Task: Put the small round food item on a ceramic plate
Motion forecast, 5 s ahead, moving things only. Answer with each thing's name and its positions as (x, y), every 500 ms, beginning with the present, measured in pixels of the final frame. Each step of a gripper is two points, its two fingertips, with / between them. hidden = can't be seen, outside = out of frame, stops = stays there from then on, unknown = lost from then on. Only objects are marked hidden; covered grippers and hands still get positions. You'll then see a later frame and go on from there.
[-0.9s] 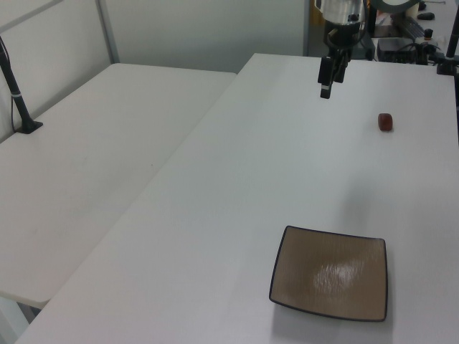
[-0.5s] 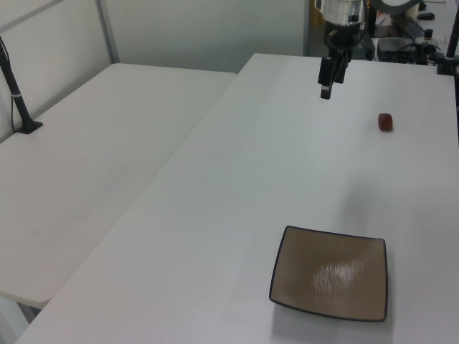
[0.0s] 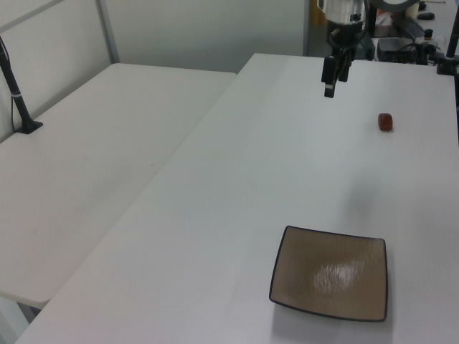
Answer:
small reddish-brown food item: (385, 122) (385, 122) (385, 122) (385, 122) (385, 122) (385, 122) (385, 122) (387, 121) (381, 114) (363, 99) (337, 122)
gripper: (343, 83)/(330, 97) (370, 80)/(353, 94) (401, 78)/(381, 89) (412, 81)/(386, 88) (408, 96)/(379, 99) (404, 105)/(376, 107) (401, 115)/(374, 118) (392, 121)/(380, 122) (384, 114)/(376, 115) (366, 100)/(358, 101) (337, 117)/(328, 118)

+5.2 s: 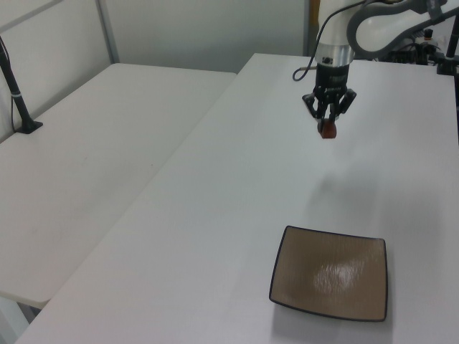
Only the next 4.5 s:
small reddish-brown food item: (328, 129) (316, 158) (305, 203) (317, 258) (331, 280) stops
gripper: (330, 129)/(321, 131) (319, 156)/(309, 157) (307, 196)/(295, 196) (314, 242)/(287, 246) (314, 234)/(278, 239) (328, 202)/(313, 226) (338, 144)/(331, 169) (344, 101)/(331, 121) (346, 79)/(330, 93) (346, 80)/(330, 94)

